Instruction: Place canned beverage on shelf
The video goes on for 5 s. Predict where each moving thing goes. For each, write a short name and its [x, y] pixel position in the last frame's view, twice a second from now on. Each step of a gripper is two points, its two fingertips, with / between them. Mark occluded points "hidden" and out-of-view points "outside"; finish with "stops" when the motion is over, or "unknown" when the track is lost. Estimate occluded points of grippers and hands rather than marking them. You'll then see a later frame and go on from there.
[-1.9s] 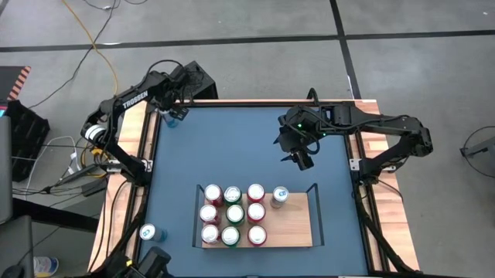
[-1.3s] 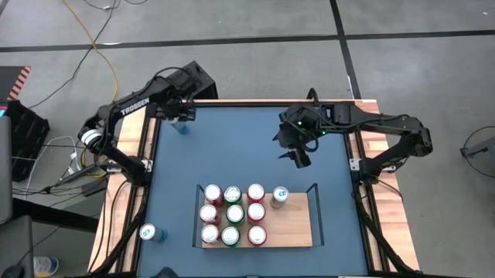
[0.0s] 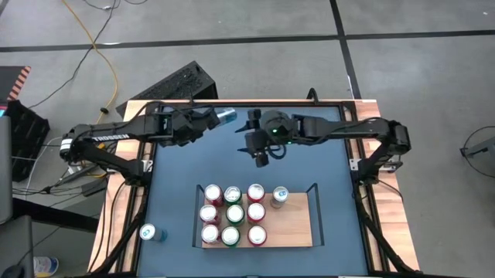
slim blue beverage can: [224, 117] [227, 117] [231, 119] [235, 121] [238, 124] [240, 124] [240, 120] [248, 116] [294, 138] [312, 176] [302, 202]
robot's left gripper: [206, 124]/[215, 118] [208, 125]/[218, 119] [211, 123]/[220, 118] [213, 127]/[223, 123] [222, 131]/[231, 127] [225, 132]/[234, 129] [226, 129]/[236, 126] [214, 109]/[222, 109] [209, 107]/[216, 109] [199, 103]/[205, 104] [199, 113]/[206, 117]
robot's right gripper: [237, 148]/[235, 131] [231, 137]/[231, 121] [228, 133]/[229, 117] [228, 132]/[229, 116] [229, 135]/[229, 120] [233, 135]/[233, 124] [231, 134]/[232, 124] [241, 119]/[242, 109] [299, 134]/[296, 121] [319, 184]/[317, 173] [292, 209]/[293, 199]

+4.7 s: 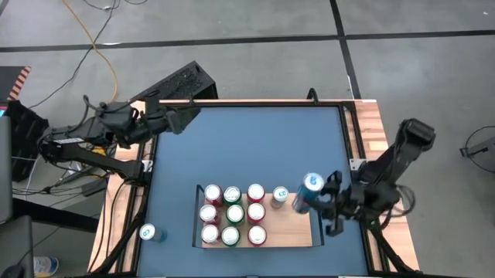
slim blue beverage can: [308, 193] [298, 207] [294, 215] [308, 181] [318, 145] [310, 138] [302, 131] [285, 132] [276, 133] [270, 134] [263, 136]
robot's left gripper: [195, 105]/[200, 107] [201, 117]/[208, 121] [204, 122]/[212, 127] [214, 125]/[221, 131] [227, 119]/[233, 125] [245, 117]/[251, 121] [254, 117]/[259, 122] [254, 115]/[259, 121] [252, 113]/[258, 120] [251, 113]/[257, 121] [247, 115]/[255, 123]
robot's right gripper: [308, 196]/[309, 184] [287, 214]/[289, 204] [289, 219]/[293, 209] [303, 176]/[308, 166] [317, 144]/[320, 137] [303, 138]/[306, 132] [300, 131]/[302, 124] [284, 130]/[285, 123] [267, 133]/[268, 127] [263, 134]/[265, 127] [262, 139]/[266, 129]

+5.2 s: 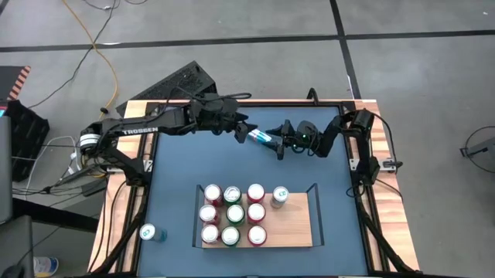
slim blue beverage can: [261, 137] [254, 137] [253, 142] [251, 145] [252, 147] [254, 151] [252, 143] [253, 123] [267, 129] [265, 126] [264, 124]
robot's left gripper: [249, 116]/[257, 124] [238, 119]/[243, 131] [243, 126]/[243, 140] [248, 127]/[249, 140] [241, 130]/[253, 130] [247, 143]/[259, 140] [249, 132]/[258, 132] [250, 113]/[261, 120] [267, 117]/[275, 126] [266, 115]/[272, 125] [263, 110]/[268, 119]
robot's right gripper: [262, 142]/[266, 131] [263, 146]/[265, 136] [262, 155]/[263, 144] [262, 163]/[263, 152] [261, 164]/[262, 153] [260, 167]/[261, 156] [260, 161]/[261, 149] [268, 147]/[269, 135] [289, 130]/[292, 117] [282, 121]/[287, 108] [269, 129]/[273, 114]

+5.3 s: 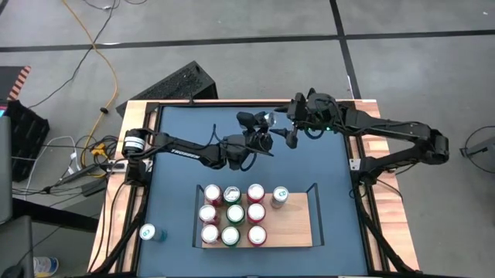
slim blue beverage can: [265, 124] [268, 124] [268, 124] [266, 117] [271, 114] [287, 116] [294, 153] [297, 198] hidden hidden hidden
robot's left gripper: [265, 110]/[269, 119] [268, 114]/[272, 123] [269, 114]/[273, 124] [268, 119]/[273, 131] [256, 117]/[265, 129] [255, 130]/[263, 145] [247, 133]/[254, 147] [230, 129]/[235, 142] [227, 132]/[233, 146] stops
robot's right gripper: [269, 129]/[274, 110] [267, 130]/[271, 113] [268, 125]/[270, 116] [271, 124]/[273, 114] [274, 119]/[277, 109] [294, 122]/[294, 110] [309, 153]/[305, 141] [309, 204]/[301, 195] [312, 235]/[300, 229] [301, 228]/[288, 229] [302, 222]/[291, 225]

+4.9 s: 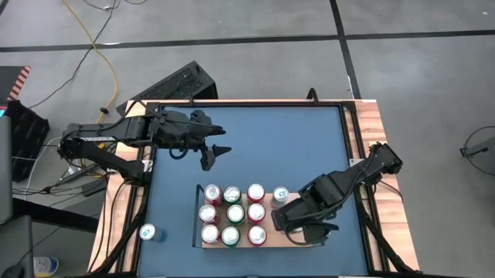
robot's left gripper: [226, 133]/[231, 148] [226, 133]/[231, 148] [226, 133]/[231, 148] [226, 133]/[231, 148] [226, 133]/[231, 148] [224, 135]/[229, 150] [221, 141]/[223, 157] stops
robot's right gripper: [302, 223]/[290, 225] [297, 218]/[286, 221] [295, 220]/[282, 222] [293, 221]/[278, 223] [285, 214]/[269, 211] [288, 216]/[284, 199] [286, 235]/[292, 221] [276, 231]/[288, 212] [275, 226]/[289, 210] [276, 230]/[290, 215] [282, 225]/[291, 214]

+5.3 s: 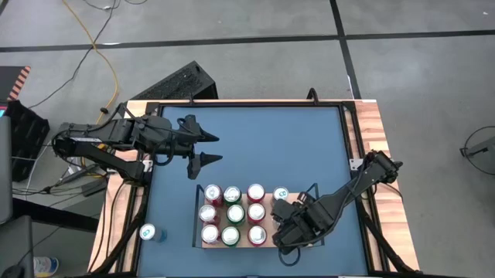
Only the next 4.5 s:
robot's left gripper: [220, 140]/[223, 156] [220, 140]/[223, 156] [219, 140]/[223, 156] [220, 140]/[223, 156] [220, 140]/[223, 156] [220, 140]/[223, 156] [219, 139]/[221, 155] [213, 134]/[217, 150] [213, 134]/[216, 150] [205, 137]/[207, 153]
robot's right gripper: [283, 225]/[290, 214] [284, 227]/[287, 214] [285, 227]/[286, 213] [285, 226]/[285, 212] [288, 229]/[286, 213] [290, 228]/[289, 212] [300, 234]/[299, 218] [285, 242]/[285, 241] [281, 232]/[281, 232] [287, 231]/[287, 231]

